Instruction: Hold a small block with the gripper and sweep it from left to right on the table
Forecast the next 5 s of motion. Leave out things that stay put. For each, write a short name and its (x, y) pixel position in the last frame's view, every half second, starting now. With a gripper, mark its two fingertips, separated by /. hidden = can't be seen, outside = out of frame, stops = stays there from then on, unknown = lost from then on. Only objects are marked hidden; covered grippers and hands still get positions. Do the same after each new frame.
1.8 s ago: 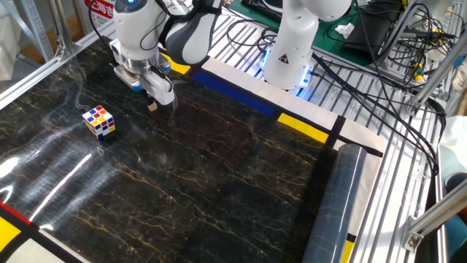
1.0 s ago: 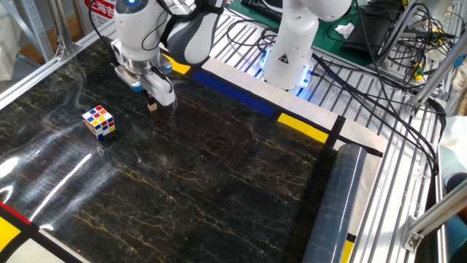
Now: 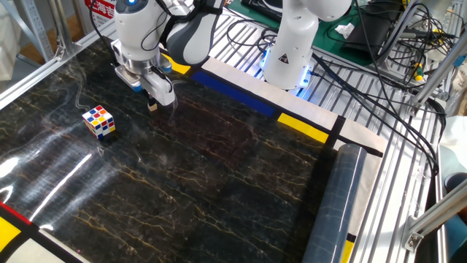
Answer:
gripper: (151, 104)/(151, 104) (151, 104)/(151, 104) (151, 104)/(151, 104) (143, 96)/(160, 112) stops

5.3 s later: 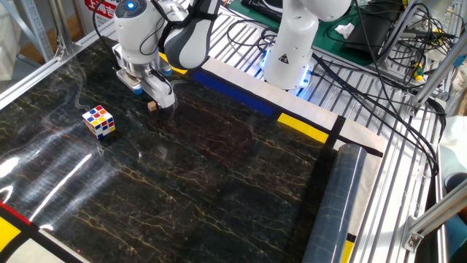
gripper: (144, 98)/(161, 114) (144, 98)/(161, 114) (144, 98)/(161, 114) (144, 98)/(161, 114) (149, 103)/(156, 109) (153, 105)/(156, 108) (153, 106)/(156, 108) (153, 106)/(156, 109) (157, 107)/(160, 110) stops

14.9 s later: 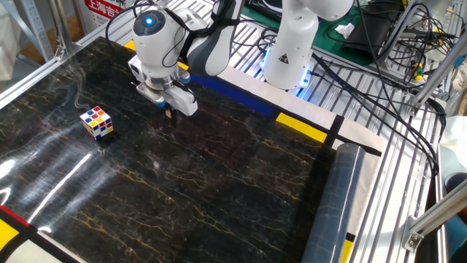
small wooden block: (170, 113) (170, 113) (171, 114) (176, 117) (184, 121) stops
gripper: (170, 112)/(173, 115) (170, 112)/(173, 115) (170, 113)/(173, 115) (176, 116)/(179, 119) (185, 120)/(188, 122) (185, 120)/(188, 122) (182, 120)/(185, 122) stops

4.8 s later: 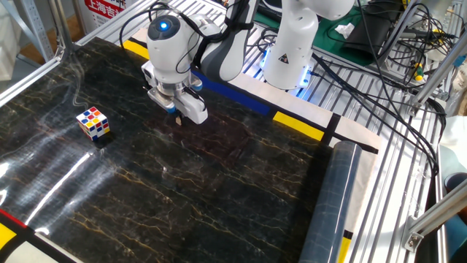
small wooden block: (180, 121) (184, 120) (187, 119) (189, 119) (191, 120) (199, 123) stops
gripper: (180, 120)/(183, 122) (187, 119)/(190, 121) (190, 118)/(193, 121) (189, 118)/(193, 121) (189, 119)/(193, 121) (198, 122)/(201, 124) (203, 124)/(206, 127) (201, 124)/(205, 127) stops

